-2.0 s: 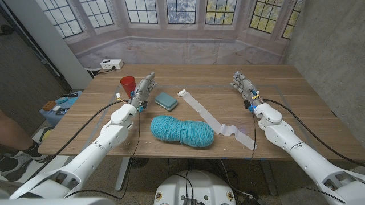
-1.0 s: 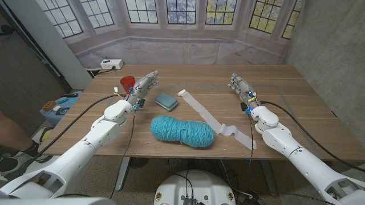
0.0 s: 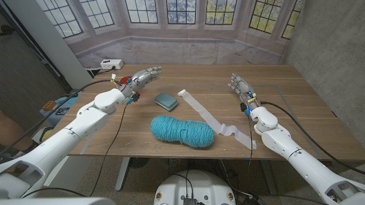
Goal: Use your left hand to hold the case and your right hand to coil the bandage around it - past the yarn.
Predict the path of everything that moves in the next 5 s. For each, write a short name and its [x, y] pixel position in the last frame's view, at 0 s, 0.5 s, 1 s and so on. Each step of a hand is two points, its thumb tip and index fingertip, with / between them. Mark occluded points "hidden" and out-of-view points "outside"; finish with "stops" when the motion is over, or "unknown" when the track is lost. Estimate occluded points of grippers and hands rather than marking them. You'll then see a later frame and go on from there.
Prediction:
left robot hand: [159, 77]/[161, 68] [160, 76]/[164, 68] [162, 77]/[166, 70] [163, 81]/[168, 73] [163, 85]/[169, 75] [159, 89]/[168, 79] [158, 91]/[169, 80] [157, 93]/[171, 81] [156, 95]/[171, 83] [155, 97]/[170, 85] [155, 99]/[169, 87]

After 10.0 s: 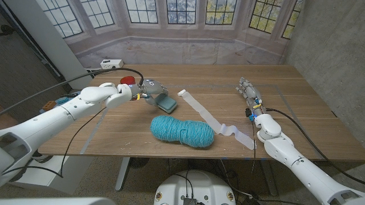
left robot hand: [157, 105]/[168, 94] [155, 104]/[166, 93] [153, 104]/[164, 91] [152, 103]/[163, 91] [152, 104]/[162, 91] [152, 105]/[162, 91] [152, 106]/[161, 92] stops
right robot hand: [236, 88]/[242, 78] [231, 86]/[236, 75] [223, 84]/[224, 72] [215, 82]/[213, 71] [208, 82]/[203, 73] [198, 80]/[195, 74] [190, 79]/[188, 73] [185, 80]/[183, 74] [181, 81]/[178, 75] [178, 84]/[175, 77] [178, 86]/[173, 80]

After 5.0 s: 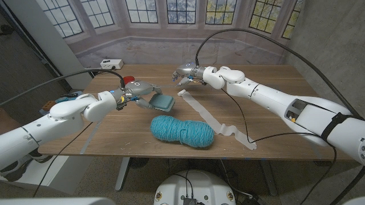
right robot hand: [178, 86]/[173, 80] [179, 87]/[173, 81] [179, 88]/[174, 84] [180, 91]/[175, 87] [180, 92]/[176, 89] stops

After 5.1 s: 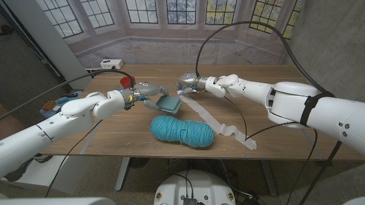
teal case: [169, 104] [168, 104] [168, 103] [168, 102] [168, 99] [168, 95] [168, 92] [168, 91] stops
white gauze bandage: [213, 121] [212, 121] [211, 120] [209, 119] [207, 118] [205, 117] [204, 116] [203, 114] [202, 113] [200, 112] [197, 111]
left robot hand: [160, 109]/[168, 96] [159, 108]/[167, 95] [158, 107]/[167, 94] [158, 106]/[168, 92] [158, 104]/[167, 90] [158, 100]/[167, 86] [158, 97]/[167, 84] [159, 96]/[167, 82] stops
right robot hand: [182, 93]/[178, 90] [181, 90]/[177, 87] [180, 87]/[177, 84] [179, 84]/[175, 80] [177, 80]/[173, 76] [175, 76]/[172, 72] [175, 72]/[172, 69] [176, 69]/[173, 65] [176, 68]/[173, 63] [174, 67]/[170, 62] [172, 65]/[168, 61]

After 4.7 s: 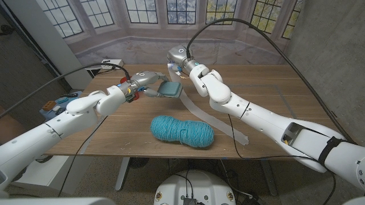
teal case: [170, 89] [169, 89] [169, 89] [170, 89] [172, 88] [175, 88] [176, 88] stops
white gauze bandage: [198, 112] [196, 110] [194, 109] [193, 108] [193, 108] [194, 107] [194, 107] [193, 105] [192, 103] [190, 100] [189, 98]
left robot hand: [161, 95]/[169, 81] [160, 95]/[168, 81] [160, 95]/[167, 81] [162, 95]/[169, 80] [164, 94]/[171, 79] [166, 94]/[172, 79] [167, 94]/[173, 79] [168, 94]/[174, 79] stops
right robot hand: [172, 67]/[169, 62] [171, 64]/[168, 59] [170, 61]/[167, 57] [171, 60]/[167, 56] [171, 60]/[169, 55] [175, 60]/[172, 55] [177, 60]/[174, 54] [175, 59]/[173, 54] [172, 59]/[170, 54] [169, 58]/[168, 53] [167, 57]/[165, 52]

